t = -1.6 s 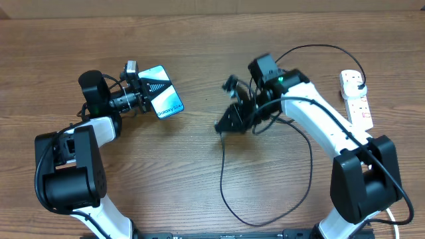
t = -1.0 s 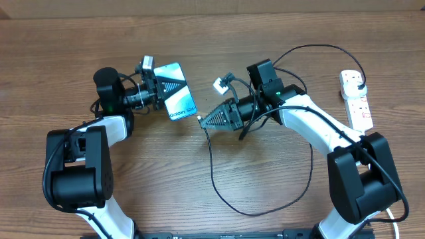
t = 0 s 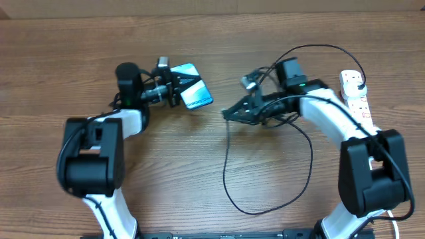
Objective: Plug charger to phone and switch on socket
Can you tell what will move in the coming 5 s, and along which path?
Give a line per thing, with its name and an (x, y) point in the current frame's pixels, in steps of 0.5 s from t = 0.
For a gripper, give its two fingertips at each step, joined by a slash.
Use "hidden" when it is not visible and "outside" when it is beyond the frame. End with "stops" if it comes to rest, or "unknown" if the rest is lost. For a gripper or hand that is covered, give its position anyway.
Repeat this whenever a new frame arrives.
blue-screen Galaxy smartphone: (191, 86) (197, 83) (202, 80) (205, 79) (204, 79) (203, 79) (203, 78) (203, 77) stops
black charger cable plug: (225, 116) (220, 114) (215, 112) (213, 109) (212, 107) (212, 106) (211, 105) stops
robot's left gripper: (200, 79)/(200, 78) (212, 71)/(212, 70) (213, 73)/(213, 73) (213, 74)/(213, 74) (213, 74)/(213, 73) (213, 74)/(213, 73) (212, 72)/(212, 72) (213, 71)/(213, 71) stops
robot's right gripper: (226, 117)/(226, 117) (218, 120)/(218, 120) (214, 115)/(214, 115) (213, 111)/(213, 111) (213, 110)/(213, 110) (213, 109)/(213, 109) (211, 108)/(211, 108) (213, 106)/(213, 106) (214, 105)/(214, 105) stops

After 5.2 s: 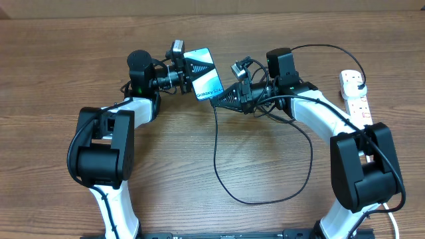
blue-screen Galaxy smartphone: (204, 74) (207, 79) (204, 83) (205, 95) (202, 99) (200, 103) (199, 106) (199, 108) (199, 109) stops
black charger cable plug: (213, 102) (214, 108) (210, 111) (210, 122) (207, 126) (203, 130) (202, 133) (202, 135) (203, 136) stops
robot's left gripper: (214, 69)/(214, 68) (216, 73)/(216, 73) (212, 77)/(212, 77) (216, 94)/(216, 94) (210, 104)/(210, 104) (202, 100)/(203, 100) (199, 103)/(205, 101) (198, 105)/(201, 104) (196, 105)/(207, 101) (188, 111)/(201, 104) (173, 113)/(194, 102)
robot's right gripper: (214, 102)/(214, 102) (217, 110)/(220, 114) (222, 109)/(228, 111) (233, 110)/(245, 109) (234, 111)/(248, 110) (235, 112)/(249, 111) (235, 112)/(249, 111) (235, 112)/(250, 111) (235, 112)/(250, 111) (235, 113)/(250, 111) (238, 116)/(254, 115)

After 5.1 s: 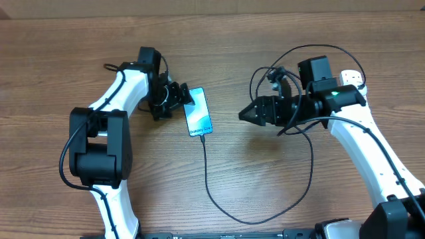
robot's left gripper: (169, 115)/(190, 103) (152, 115)/(177, 101) (155, 102)/(185, 91) (155, 108)/(185, 97) (155, 106)/(185, 93) stops
robot's right gripper: (242, 116)/(259, 117) (307, 94)/(330, 106) (392, 86)/(405, 101) (394, 93)/(394, 93) (372, 96)/(372, 96) (364, 98)/(364, 98) (366, 96)/(366, 96) (366, 96)/(366, 96) (365, 97)/(365, 97) stops

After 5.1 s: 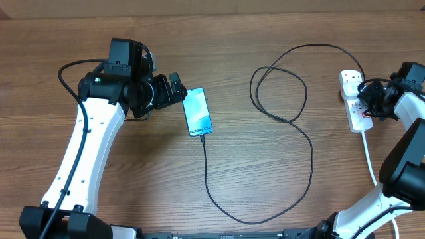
robot's left gripper: (156, 103)/(185, 91) (156, 103)/(185, 91) (156, 103)/(185, 91) (155, 110)/(185, 98) (155, 122)/(187, 115) (155, 151)/(187, 150) (151, 161)/(182, 163) (151, 161)/(183, 163) (121, 146)/(157, 148) (87, 133)/(128, 132) (90, 134)/(130, 131)
robot's right gripper: (361, 99)/(361, 99) (361, 100)/(361, 100) (363, 86)/(363, 86) (322, 101)/(322, 101) (251, 140)/(283, 138) (240, 163)/(271, 155) (238, 166)/(269, 159) stops

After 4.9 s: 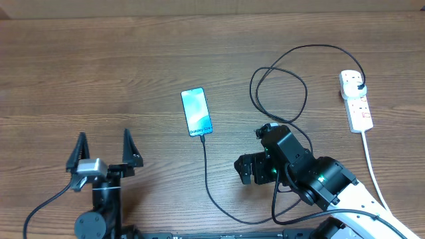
robot's left gripper: (86, 134)/(127, 131) (100, 141)/(136, 137) stops
robot's right gripper: (238, 166)/(269, 160) (238, 166)/(268, 160) (238, 166)/(268, 160) (238, 166)/(268, 160) (237, 145)/(269, 133) (256, 136)/(287, 122) (269, 147)/(300, 132) (269, 151)/(300, 135) (271, 149)/(303, 134) (299, 135)/(335, 131) (299, 135)/(335, 131)

